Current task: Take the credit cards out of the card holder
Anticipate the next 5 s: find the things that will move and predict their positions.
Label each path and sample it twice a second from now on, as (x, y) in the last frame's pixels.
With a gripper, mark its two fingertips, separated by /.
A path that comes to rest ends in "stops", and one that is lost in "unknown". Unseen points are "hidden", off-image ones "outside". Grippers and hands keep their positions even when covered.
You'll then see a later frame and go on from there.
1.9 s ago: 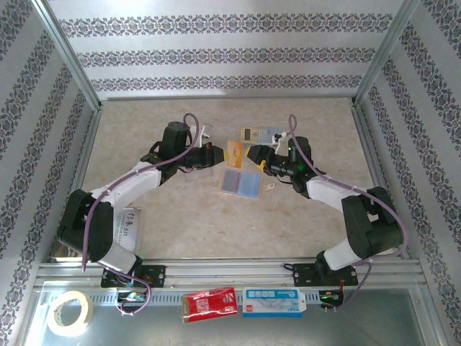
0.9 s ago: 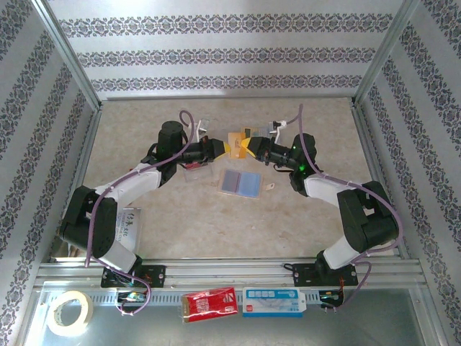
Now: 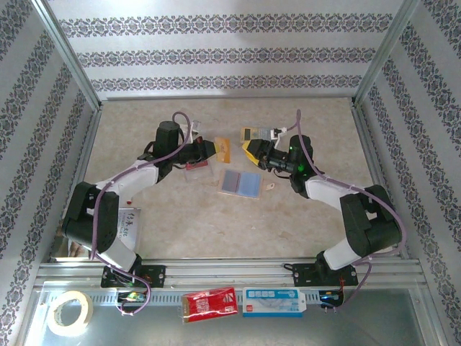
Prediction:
gold credit card: (223, 150) (202, 141) (198, 156) (197, 164) stops
robot's left gripper: (220, 149)/(220, 149) (202, 139)/(202, 139) (200, 154)/(200, 154) (199, 163)/(199, 163) (198, 162)/(198, 162) (198, 160)/(198, 160) (195, 162)/(196, 168) (196, 149)/(200, 158) (175, 144)/(194, 153) (155, 150)/(180, 149) (159, 153)/(183, 152)
robot's right gripper: (243, 144)/(246, 150) (250, 149)/(261, 160) (251, 151)/(264, 162) (250, 153)/(262, 166) (249, 152)/(260, 166) (248, 152)/(259, 166) (247, 152)/(259, 165) (239, 158)/(254, 168) (229, 175)/(251, 176) (228, 183)/(249, 179) (233, 184)/(250, 181)

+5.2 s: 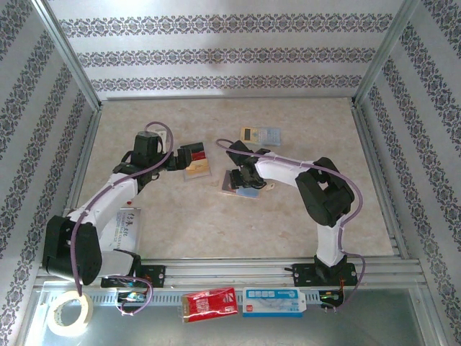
robot's left gripper: (166, 155)/(189, 153) (187, 166)/(201, 162) (216, 178)/(224, 175) (229, 182)/(234, 180) (229, 185)/(234, 183) (237, 181)/(242, 180) (228, 179)/(236, 176) (211, 175)/(219, 171) (218, 184)/(223, 182) (223, 187)/(227, 185) (225, 186)/(228, 185)
robot's right gripper: (236, 183)/(251, 181) (239, 182)/(250, 181) (241, 181)/(250, 181) (241, 180)/(250, 181) (255, 176)/(264, 178) (259, 167)/(269, 169) (247, 170)/(259, 172) (233, 181)/(249, 180) (237, 182)/(248, 182) stops

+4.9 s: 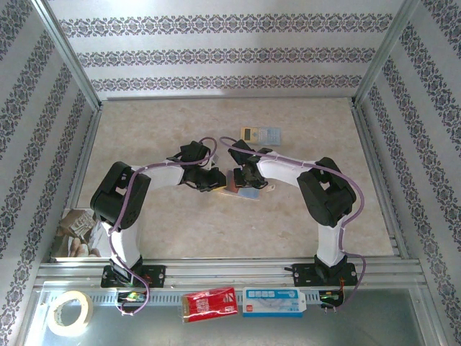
red credit card: (232, 182) (233, 182) (233, 182) (233, 181) (235, 180) (238, 181) (243, 183) stops
robot's left gripper: (225, 186)/(228, 185) (228, 187)/(231, 185) (222, 187)/(228, 185) (225, 187)/(228, 186) (228, 188)/(231, 187) (235, 182)/(238, 181) (243, 185)/(248, 184) (241, 183)/(247, 182) (235, 182)/(240, 181) (237, 184)/(242, 183) (238, 185)/(243, 184)
robot's right gripper: (240, 182)/(249, 181) (240, 182)/(249, 181) (240, 182)/(249, 181) (240, 181)/(250, 181) (241, 181)/(250, 181) (243, 180)/(252, 181) (260, 168)/(268, 171) (258, 170)/(266, 172) (248, 179)/(255, 181) stops

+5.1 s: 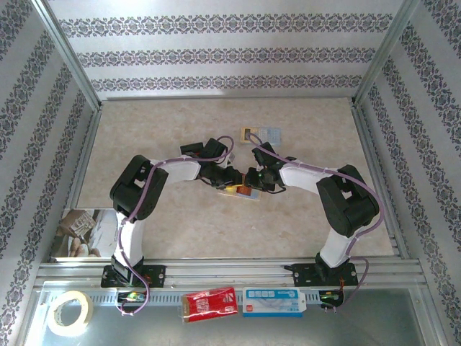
red credit card: (244, 185) (244, 184) (239, 182) (232, 181) (231, 182) (231, 183) (222, 171) (209, 148) (202, 152) (196, 154) (193, 154)
pink card holder with clear sleeves: (241, 185) (241, 185) (238, 184) (233, 182) (232, 183) (232, 184) (234, 183) stops
robot's left gripper: (238, 186)/(243, 184) (241, 184)/(242, 184) (236, 182)/(236, 181) (229, 181)/(230, 180) (228, 181)/(230, 181) (228, 183)/(228, 183) (219, 174)/(219, 174) (206, 146)/(206, 146) (200, 149)/(200, 149) (193, 149)/(193, 149) (188, 152)/(188, 152)
robot's right gripper: (247, 182)/(253, 184) (247, 183)/(252, 184) (248, 182)/(253, 183) (249, 181)/(253, 182) (236, 176)/(240, 177) (234, 182)/(238, 183) (241, 181)/(245, 182) (243, 161)/(258, 166) (248, 159)/(269, 165) (248, 159)/(269, 165) (249, 162)/(270, 168)

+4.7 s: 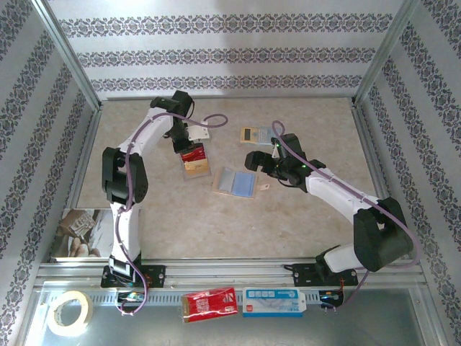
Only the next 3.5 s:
robot's left gripper: (190, 151)/(190, 151) (189, 149)/(190, 153) (195, 136)/(197, 142) (166, 114)/(188, 123) (131, 147)/(156, 141) (111, 172)/(137, 163) (130, 165)/(155, 164) (140, 162)/(164, 163)
robot's right gripper: (248, 159)/(269, 166) (249, 163)/(270, 170) (251, 163)/(271, 171) (255, 159)/(276, 166) (265, 158)/(289, 163) (309, 158)/(335, 164) (306, 159)/(332, 161) (301, 155)/(326, 156)

